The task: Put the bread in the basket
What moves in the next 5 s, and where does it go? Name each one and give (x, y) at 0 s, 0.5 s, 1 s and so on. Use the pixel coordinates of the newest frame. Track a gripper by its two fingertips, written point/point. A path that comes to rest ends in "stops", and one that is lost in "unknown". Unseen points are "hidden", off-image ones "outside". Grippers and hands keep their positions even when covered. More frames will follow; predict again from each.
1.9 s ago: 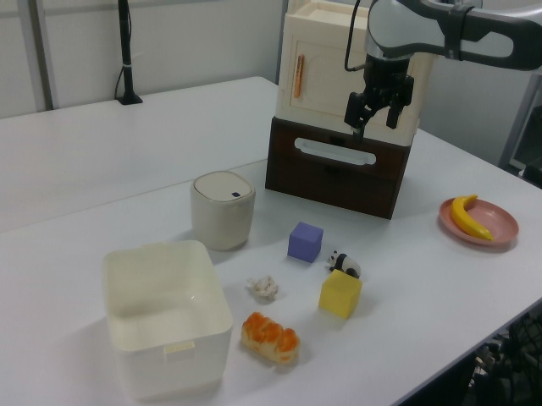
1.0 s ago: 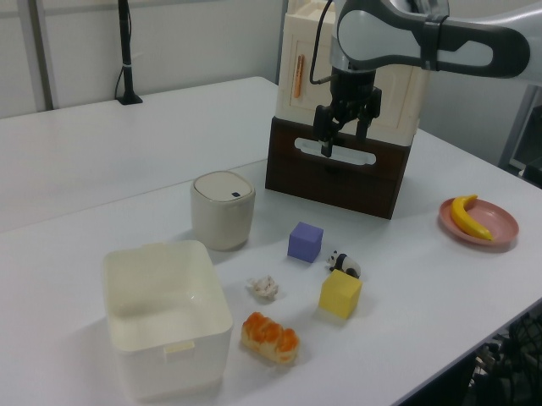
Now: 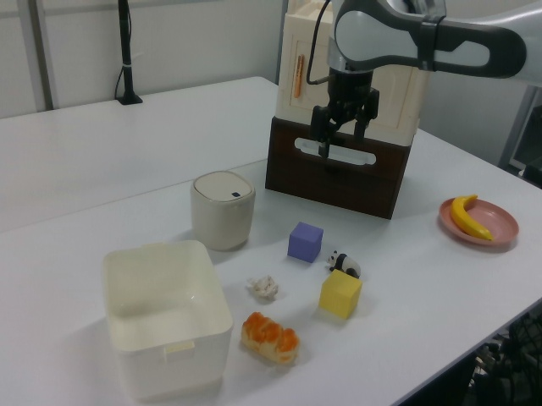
gripper: (358, 141)/(325, 155) (348, 143)/(315, 156) (348, 142)/(315, 155) (347, 141)/(314, 154) (338, 144)/(307, 158) (316, 164)/(296, 186) (304, 191)/(292, 218) (299, 223)/(287, 256) (313, 251)/(304, 288) (309, 274)/(310, 312) (303, 288)/(296, 323)

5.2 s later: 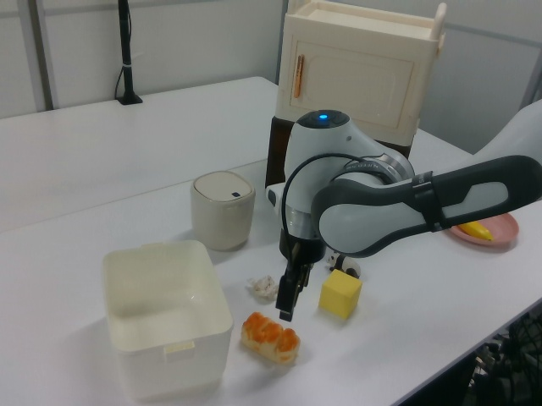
orange-topped bread: (270, 338) (270, 338) (270, 338) (270, 338) (270, 338) (271, 338) (272, 336) (272, 310) (277, 252) (261, 208) (230, 221)
gripper: (301, 285)/(286, 318) (295, 296)/(276, 326) (294, 313)/(278, 345) (293, 313)/(277, 345) (293, 316)/(278, 348) (292, 322)/(280, 353) (286, 336)/(283, 344) (282, 327)/(280, 330) (294, 256)/(291, 258) (277, 204)/(274, 206) (243, 230)/(240, 233)

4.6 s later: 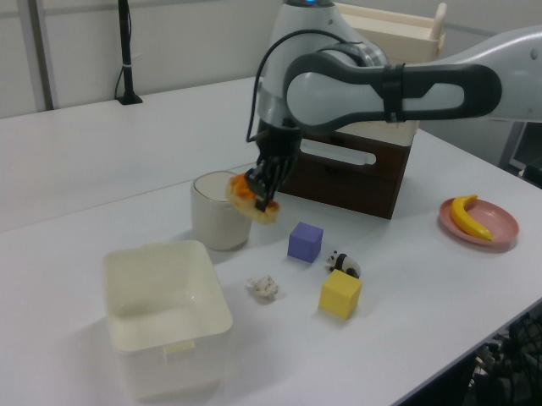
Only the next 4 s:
orange-topped bread: (252, 199) (220, 230) (189, 259) (180, 292) (178, 340) (172, 343) stops
gripper: (265, 206)/(262, 208) (235, 240)/(232, 243) (203, 265)/(201, 269) (195, 267)/(187, 281) (202, 243)/(183, 274) (340, 150)/(311, 166) (395, 140)/(363, 153) (400, 144)/(368, 156) (390, 141)/(358, 153)

